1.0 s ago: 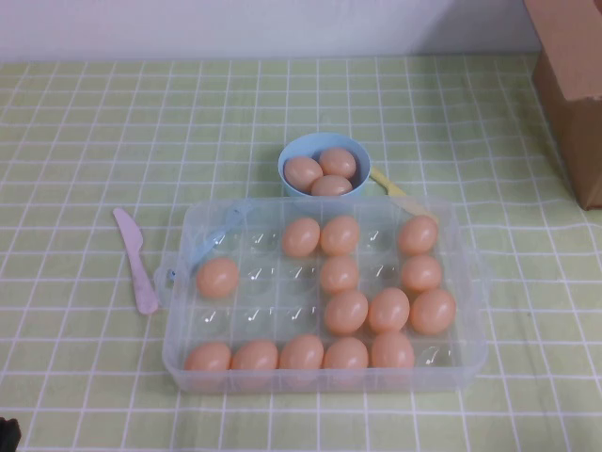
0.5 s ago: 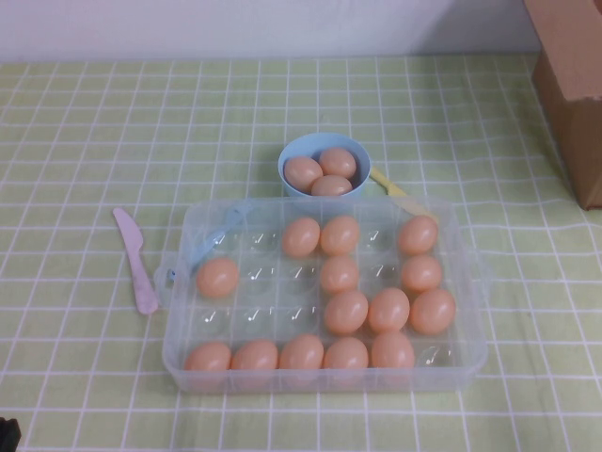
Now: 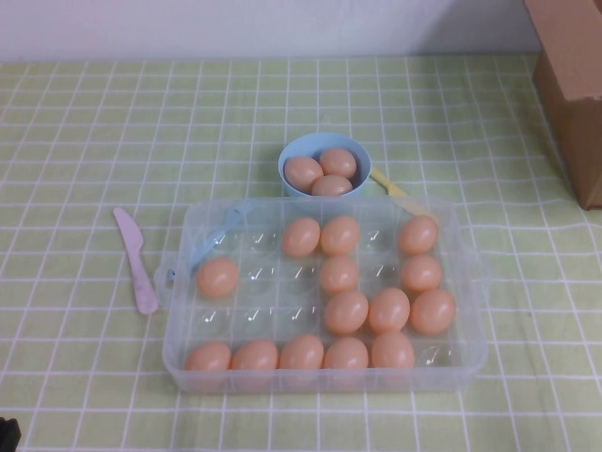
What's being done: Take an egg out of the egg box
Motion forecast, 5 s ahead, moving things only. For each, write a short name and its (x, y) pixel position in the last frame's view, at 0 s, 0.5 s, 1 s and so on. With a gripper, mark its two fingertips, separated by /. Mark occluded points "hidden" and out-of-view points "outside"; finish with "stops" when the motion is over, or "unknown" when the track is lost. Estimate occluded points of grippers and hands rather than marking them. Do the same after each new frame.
brown egg: (388, 311) (388, 311) (388, 311) (388, 311) (388, 311) (384, 299) (380, 288) (357, 211) (332, 159) stops
robot's right gripper: outside outside (564, 314)/(564, 314) (417, 286)/(417, 286) (374, 305)/(386, 273) (383, 321)/(393, 286) (383, 325)/(392, 293) (344, 213)/(361, 182) (322, 157)/(345, 133) (308, 160)/(341, 133) (348, 103)/(351, 101)

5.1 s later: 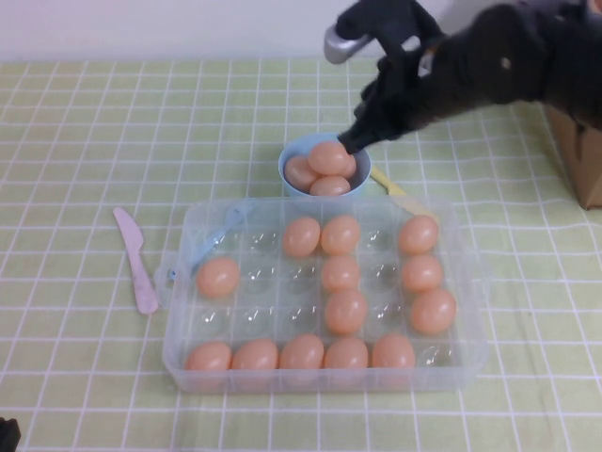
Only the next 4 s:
robot's right gripper: (363, 116)/(364, 116) (463, 204)/(463, 203) (571, 265)/(571, 265) outside outside outside outside stops

